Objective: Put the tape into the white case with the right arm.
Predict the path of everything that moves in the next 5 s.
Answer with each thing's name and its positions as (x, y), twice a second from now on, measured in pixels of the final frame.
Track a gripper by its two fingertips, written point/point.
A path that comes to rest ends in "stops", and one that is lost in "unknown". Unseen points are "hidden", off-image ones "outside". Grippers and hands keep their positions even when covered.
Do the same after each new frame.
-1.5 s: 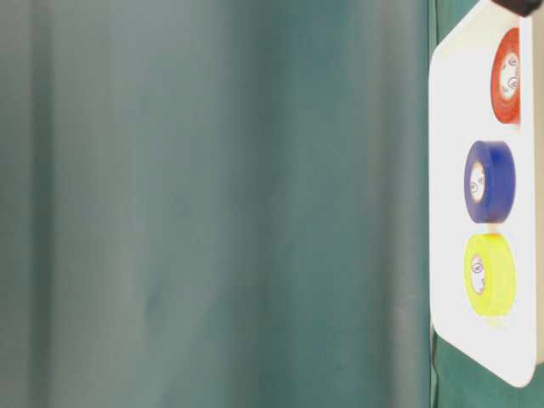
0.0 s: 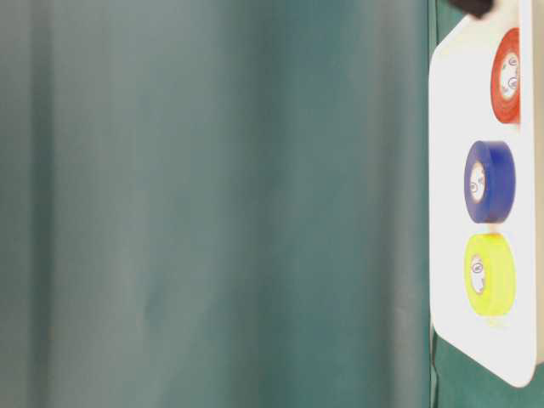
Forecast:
black tape roll: hidden hidden hidden (469, 65) (418, 98) (443, 87) (453, 80) stops
robot's right gripper: outside outside outside (439, 80)/(434, 81) (406, 102)/(402, 101) (411, 102)/(404, 101) (439, 91)/(404, 87) (438, 16)/(401, 21) outside outside outside

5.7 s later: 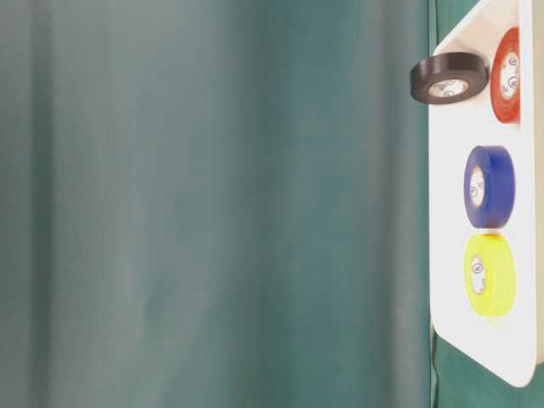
robot's right gripper: outside outside/(541, 87) outside outside outside outside outside outside outside outside (487, 303)/(480, 298)

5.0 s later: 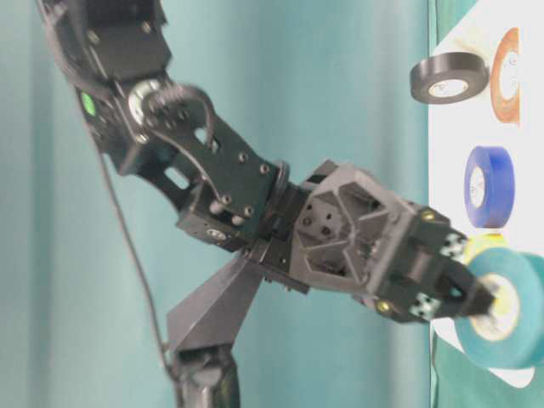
teal tape roll: (508, 309) (463, 288) (479, 279) (499, 286) (506, 288) stops
robot's right gripper: (486, 303)/(479, 297) (448, 287)/(443, 282) (461, 277)/(457, 272) (476, 285)/(443, 252) (467, 175)/(433, 152) (474, 25)/(442, 20) outside outside outside outside outside/(539, 21)

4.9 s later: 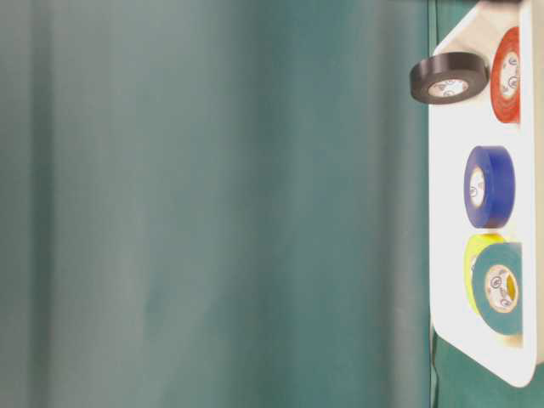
white tape roll: hidden hidden hidden hidden hidden hidden hidden hidden (537, 329) (479, 300) (457, 243)
robot's right gripper: outside outside outside outside outside outside outside outside outside (499, 319)/(490, 313) (482, 266)/(475, 261)

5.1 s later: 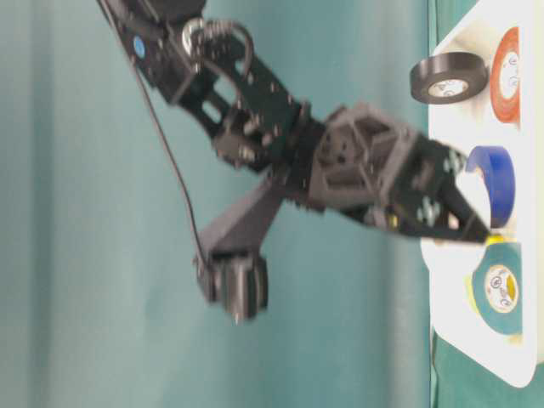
white tape roll: (456, 222) (452, 181) (482, 178) (514, 185) stops
robot's right gripper: (478, 238)/(470, 234) (472, 189)/(465, 186) (474, 193)/(458, 186) (485, 172)/(445, 158) (469, 44)/(431, 45) outside outside outside outside outside outside

